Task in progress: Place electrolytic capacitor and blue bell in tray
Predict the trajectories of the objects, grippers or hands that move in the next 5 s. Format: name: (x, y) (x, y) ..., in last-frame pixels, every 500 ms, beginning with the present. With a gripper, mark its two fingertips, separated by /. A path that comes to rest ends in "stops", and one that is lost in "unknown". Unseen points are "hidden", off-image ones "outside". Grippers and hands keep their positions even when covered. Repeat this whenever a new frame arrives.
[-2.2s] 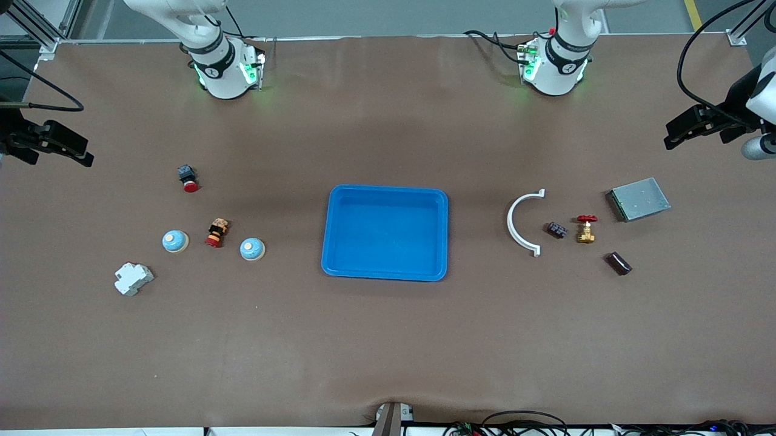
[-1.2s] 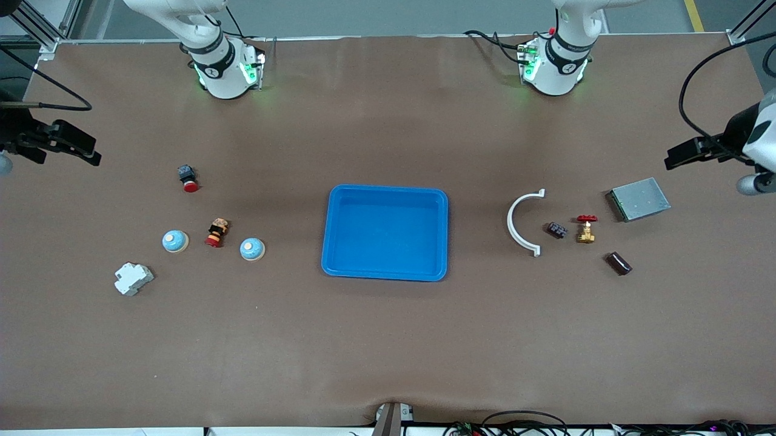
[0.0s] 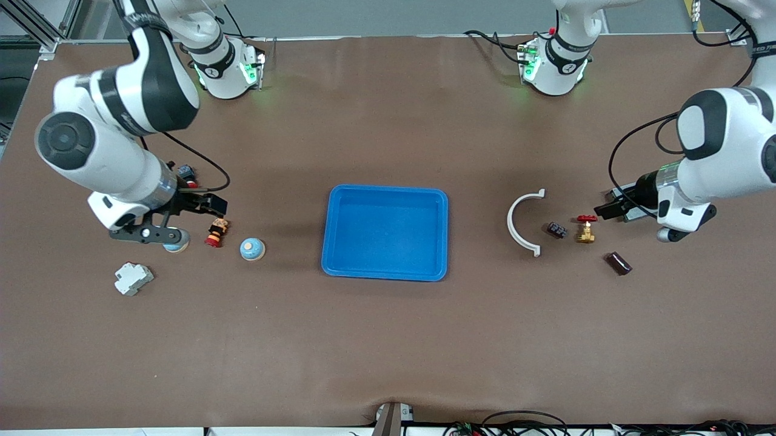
robot's left gripper: (597, 212)/(623, 195) (577, 220)/(600, 201) (566, 230)/(587, 210) (555, 238)/(571, 219) (550, 238)/(565, 220) (547, 238)/(562, 220) (547, 238)/(562, 220) (547, 238)/(562, 220) (549, 233)/(556, 224) (554, 237)/(561, 230) (538, 232)/(545, 222)
robot's right gripper: (182, 211)/(222, 214) (201, 219)/(238, 221) (213, 220)/(247, 222) (223, 235)/(255, 236) (231, 249)/(263, 251) (235, 248)/(266, 249) (235, 247)/(265, 248) (235, 247)/(266, 248) (236, 247)/(266, 248) (237, 247)/(267, 248) (244, 249)/(265, 249)

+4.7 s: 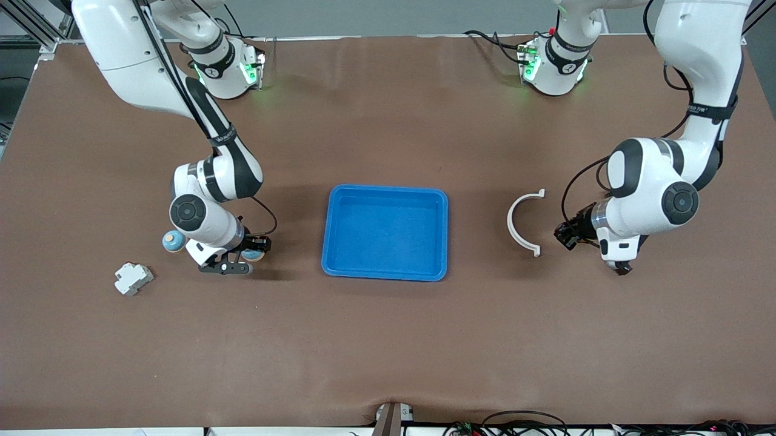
blue bell: (252, 249) (255, 251) (258, 244) (291, 230) (322, 220) (344, 215) (351, 215) (356, 212) stops
small black electronic component: (565, 234) (524, 225) (472, 210) (436, 208) (430, 213) stops
robot's left gripper: (556, 236)/(563, 227) (515, 225)/(521, 214) (467, 206)/(473, 196) (429, 203)/(434, 194) (423, 211)/(428, 202) (426, 220)/(434, 205) (455, 240)/(471, 211) (527, 252)/(546, 223) (581, 263)/(604, 237) (607, 273)/(632, 252) (605, 267)/(630, 249)
robot's right gripper: (242, 248)/(265, 249) (245, 249)/(267, 249) (248, 240)/(271, 241) (280, 226)/(302, 229) (317, 210)/(339, 215) (336, 208)/(357, 213) (342, 208)/(363, 213) (346, 207)/(366, 211) (350, 204)/(371, 207) (347, 203)/(377, 208) (315, 183)/(352, 185)

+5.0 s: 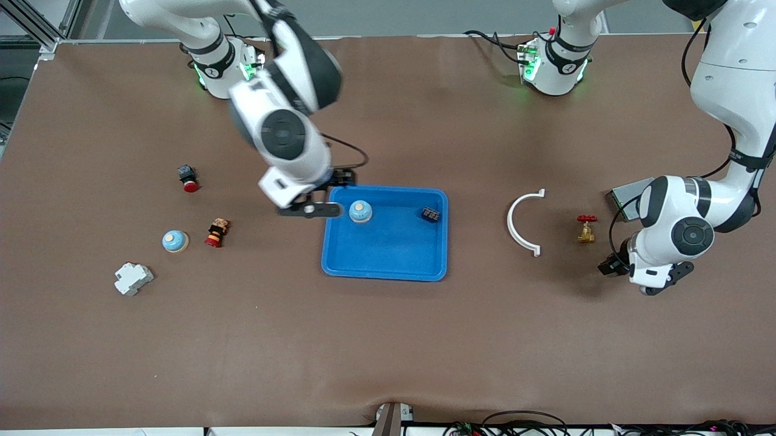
dark cylindrical electrolytic capacitor: (620, 263) (618, 264) (608, 269) (574, 273) (527, 268) (487, 256) (449, 241) (429, 243) (423, 249) stops
robot's left gripper: (604, 266)/(629, 249) (606, 263)/(619, 255) (600, 268)/(610, 262) (568, 275)/(577, 269) (516, 270)/(523, 262) (472, 253)/(478, 243) (444, 239)/(448, 228) (415, 237)/(418, 226) (416, 250)/(418, 240) (418, 269)/(426, 238) (486, 277)/(502, 244)
robot's right gripper: (309, 184)/(347, 184) (210, 200)/(250, 192) (141, 232)/(179, 216) (130, 246)/(164, 229) (140, 245)/(172, 229) (141, 248)/(172, 232) (152, 249)/(180, 234) (157, 248)/(184, 233) (163, 247)/(184, 235) stops

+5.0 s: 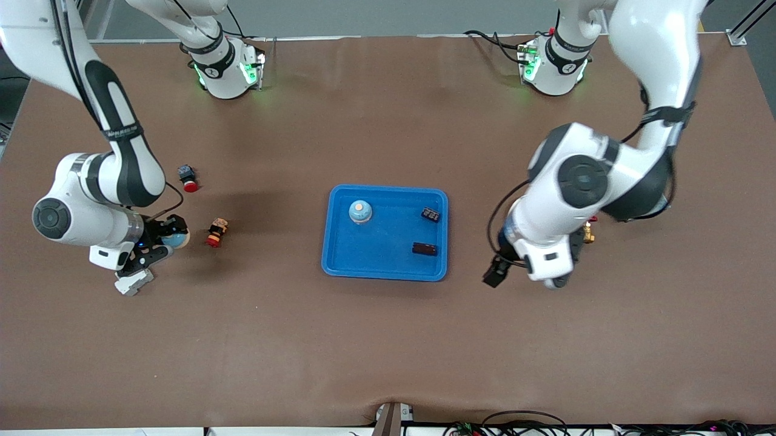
blue bell: (176, 237) (216, 227) (279, 219) (330, 235) (339, 236) (347, 237) (355, 239) stops
robot's left gripper: (490, 277)/(507, 243) (565, 250)/(596, 224) (609, 204)/(651, 184) (632, 187)/(678, 172) (655, 164)/(707, 155) (652, 160)/(704, 152) (650, 161)/(701, 154) stops
robot's right gripper: (165, 240)/(185, 230) (205, 226)/(228, 221) (269, 216)/(293, 216) (318, 229)/(341, 231) (335, 236)/(357, 238) (345, 235)/(366, 237) (343, 236)/(369, 238) (338, 231)/(370, 233) (305, 209)/(342, 212) (200, 208)/(243, 208) (135, 206)/(178, 209)

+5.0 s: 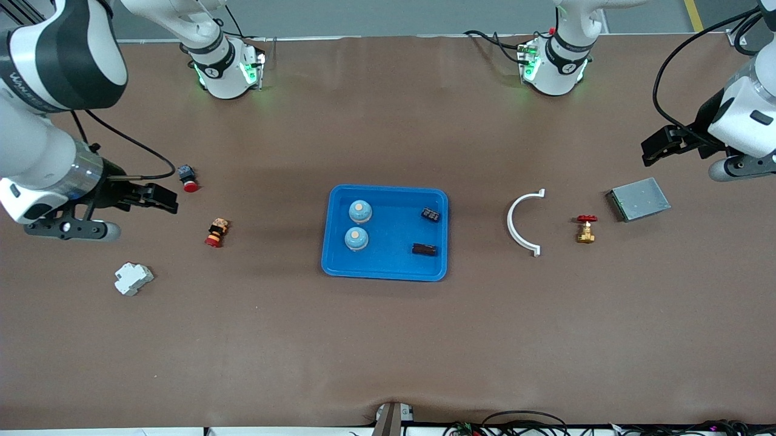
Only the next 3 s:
robot's right gripper: (133, 207)/(176, 209) (110, 215)/(157, 215) (98, 200)/(147, 200) (81, 200)/(129, 202) (69, 194)/(118, 196) stops

